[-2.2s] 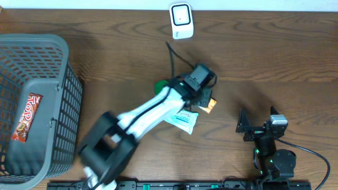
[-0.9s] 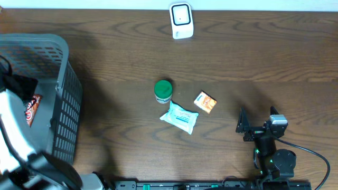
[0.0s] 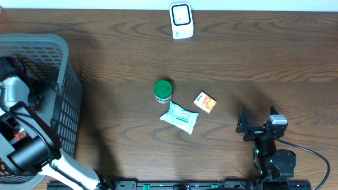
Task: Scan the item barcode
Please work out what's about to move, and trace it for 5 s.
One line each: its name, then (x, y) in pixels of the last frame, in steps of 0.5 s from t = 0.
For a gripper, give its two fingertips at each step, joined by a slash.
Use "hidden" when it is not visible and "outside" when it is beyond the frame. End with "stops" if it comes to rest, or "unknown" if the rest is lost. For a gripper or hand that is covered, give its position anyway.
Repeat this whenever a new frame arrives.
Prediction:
red candy bar: (27, 118) (27, 118) (33, 90) (73, 67) (192, 73) (220, 92) (217, 98) (225, 100) (240, 98) stops
robot's left gripper: (28, 108)/(37, 89) (29, 102)/(29, 101) (7, 85)/(8, 83) (91, 46)/(93, 45) (222, 74)/(224, 75) (230, 90)/(231, 90) (227, 97)/(228, 97) (234, 85)/(235, 85) (228, 58)/(227, 61) (219, 39)/(219, 37) (225, 30)/(236, 17)

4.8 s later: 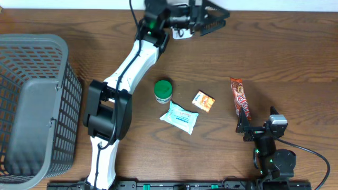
robot's left gripper: (229, 20)/(232, 13) (200, 44)/(221, 44) outside/(183, 8) outside/(123, 7) (23, 28)/(76, 33) (35, 28)/(86, 33) (39, 27)/(90, 34) (37, 26)/(88, 33) (28, 29)/(81, 35) (5, 43)/(61, 48) (5, 43)/(61, 48)
robot's right gripper: (242, 108)/(269, 107) (242, 108)/(269, 107) (245, 107)/(272, 107) (233, 125)/(255, 123) (228, 107)/(250, 109) (221, 90)/(241, 89) (234, 82)/(254, 84) (230, 86)/(247, 88) (227, 86)/(236, 86) (225, 89)/(236, 88) (231, 89)/(231, 89)

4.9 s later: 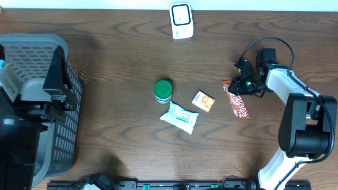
red candy bar: (236, 99) (238, 101) hidden (241, 72) (240, 72) (240, 72) (239, 72) (239, 72) (223, 79) (208, 84) (198, 95)
robot's left gripper: (5, 44)/(60, 48) (5, 44)/(61, 48) (6, 44)/(61, 48) (6, 44)/(61, 48) (6, 44)/(61, 49) (6, 44)/(61, 48) (5, 43)/(60, 48) (12, 43)/(67, 47) stops
robot's right gripper: (230, 89)/(234, 89) (237, 89)/(237, 89) (247, 82)/(247, 82) (222, 89)/(239, 98) (240, 75)/(264, 82) (243, 74)/(264, 78) (241, 78)/(263, 78) (235, 77)/(253, 71) (245, 79)/(245, 79) (209, 92)/(209, 92) (203, 108)/(205, 110)

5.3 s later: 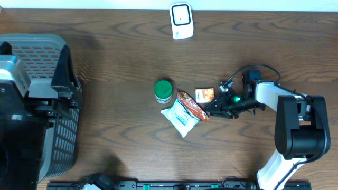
red candy bar: (192, 105) (192, 105) (192, 105) (192, 105) (190, 106) (187, 108) (188, 108) (197, 116) (200, 121) (202, 125) (204, 129)
pale blue wipes pack: (180, 118) (180, 118) (180, 118) (179, 118) (178, 119) (177, 119) (173, 123) stops
robot's right gripper: (205, 110)/(210, 114) (207, 104)/(223, 110) (199, 118)/(223, 106) (203, 128)/(222, 113) (204, 118)/(213, 109) (205, 122)/(205, 122) (195, 128)/(195, 128) (204, 133)/(204, 133) (203, 149)/(206, 149) (207, 147)/(213, 148) (219, 142)/(219, 142)

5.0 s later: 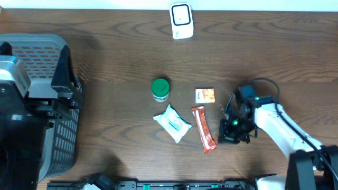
red candy bar: (204, 129) (204, 129) (210, 130) (218, 130) (218, 130) (218, 129) (217, 127) (217, 125) (217, 125) (217, 125) (214, 126)
robot's right gripper: (219, 142)/(219, 142) (203, 123)/(203, 123) (204, 142)/(204, 142) (197, 129)/(197, 129) (194, 128)/(194, 128) (205, 127)/(205, 127) (203, 127)/(203, 127) (202, 119)/(205, 123) (211, 110)/(211, 110) (240, 135)/(240, 135) (225, 139)/(225, 139)

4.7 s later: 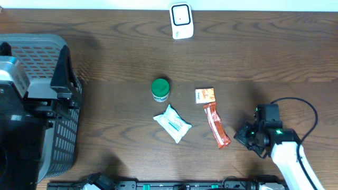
red candy bar: (217, 125) (212, 126) (209, 126) (208, 126) (207, 126) (204, 127) (201, 128) (207, 128) (211, 117) (215, 102) (224, 70)
robot's right gripper: (239, 137)/(239, 137) (213, 143)/(213, 143) (189, 124)/(205, 129) (198, 120)/(219, 123) (200, 112)/(220, 116) (198, 111)/(210, 114) (201, 121)/(201, 121) (204, 118)/(204, 118) (213, 104)/(213, 104) (217, 92)/(217, 92) (228, 65)/(228, 65)

